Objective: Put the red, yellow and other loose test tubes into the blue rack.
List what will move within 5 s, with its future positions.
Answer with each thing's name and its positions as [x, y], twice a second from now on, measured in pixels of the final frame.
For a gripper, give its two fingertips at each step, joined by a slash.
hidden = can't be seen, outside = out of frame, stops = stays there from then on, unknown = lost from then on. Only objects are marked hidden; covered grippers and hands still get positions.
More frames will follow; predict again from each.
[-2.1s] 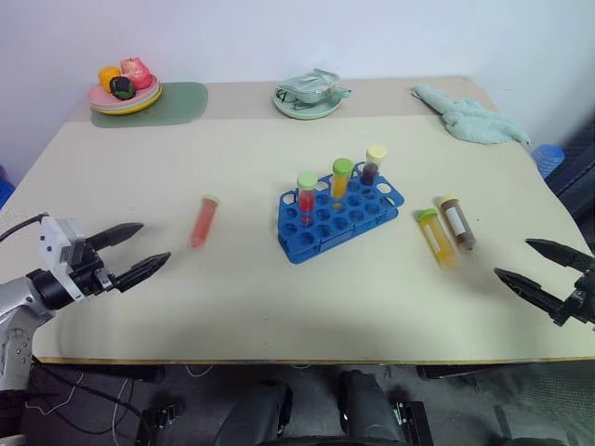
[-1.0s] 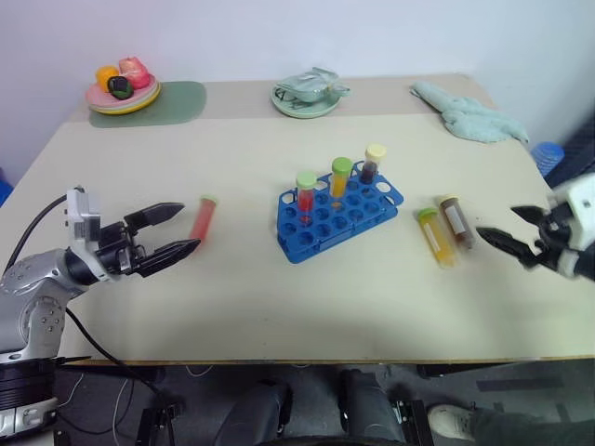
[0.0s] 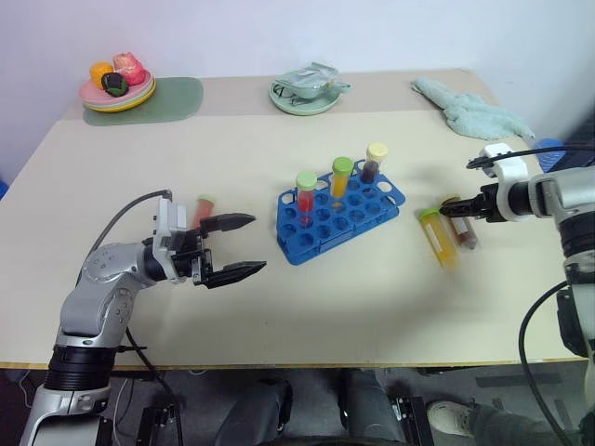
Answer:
brown test tube with cream cap: [459, 222] [461, 217] [416, 195] [382, 171] [379, 168] [378, 172] [378, 175] [380, 180] [382, 182] stops
yellow test tube with green cap: [439, 239] [419, 240] [420, 239] [412, 235] [405, 233] [407, 232] [411, 232] [414, 232] [417, 234] [419, 245] [421, 256]
red test tube with light green cap: [200, 221] [198, 221] [198, 221] [193, 223] [187, 224] [185, 224] [186, 224] [188, 224] [189, 224] stops
left gripper: [256, 217]/[267, 263] [250, 217]/[262, 263] [242, 217]/[257, 259] [238, 212]/[256, 250] [235, 210]/[255, 247] [233, 207]/[254, 245] [240, 206]/[260, 245] [253, 208]/[271, 247] [261, 210]/[278, 250] [258, 214]/[276, 252] [254, 218]/[274, 255]
right gripper: [439, 211]/[446, 206] [437, 208]/[447, 198] [394, 183]/[411, 173] [368, 152]/[393, 148] [370, 145]/[396, 147] [370, 150]/[396, 151] [379, 161]/[407, 158] [395, 176]/[425, 169] [398, 204]/[427, 196] [395, 226]/[416, 215] [392, 247]/[406, 233]

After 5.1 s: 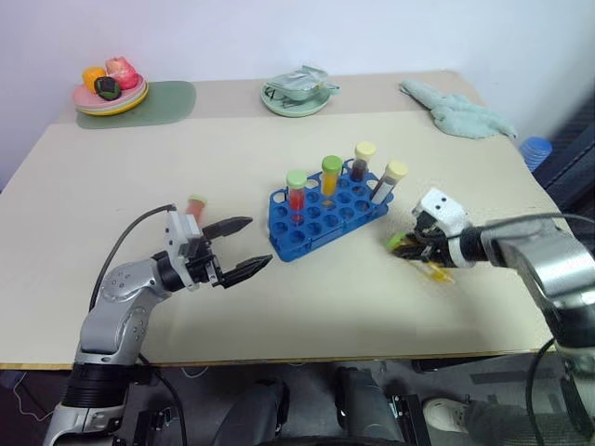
yellow test tube with green cap: [421, 258] [357, 179] [351, 164] [350, 173] [345, 177] [343, 183] [343, 190] [342, 197] [345, 202] stops
left gripper: [253, 219]/[273, 256] [256, 212]/[274, 250] [251, 211]/[270, 248] [245, 209]/[265, 246] [241, 207]/[262, 244] [242, 207]/[262, 244] [219, 199]/[245, 225] [190, 188]/[224, 202] [176, 186]/[208, 193] [184, 196]/[202, 203] [188, 203]/[206, 205]
right gripper: [391, 252]/[404, 237] [339, 162]/[365, 154] [339, 140]/[366, 140] [341, 150]/[367, 152] [337, 154]/[362, 157] [332, 161]/[358, 163] [337, 173]/[367, 164] [343, 188]/[377, 164] [359, 212]/[388, 173] [385, 242]/[396, 188] [377, 243]/[384, 188]

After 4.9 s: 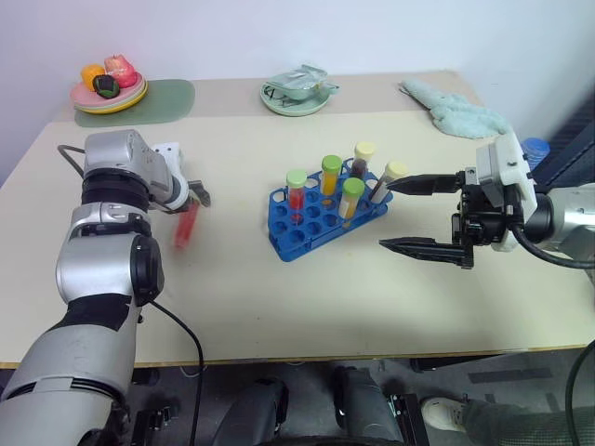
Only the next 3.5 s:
red test tube with light green cap: [187, 221] [189, 226] [246, 196] [300, 185] [312, 193] [314, 200] [318, 203] [322, 206]
left gripper: [189, 202]/[207, 205] [186, 206]/[201, 204] [250, 173]/[259, 180] [303, 164]/[313, 172] [316, 172]/[326, 182] [318, 178]/[327, 188] [321, 182]/[331, 193] [324, 186]/[335, 197]
right gripper: [378, 242]/[386, 187] [373, 246]/[378, 190] [366, 246]/[378, 197] [368, 255]/[394, 215] [371, 253]/[403, 216] [372, 254]/[404, 217] [375, 255]/[406, 218] [376, 258]/[407, 222]

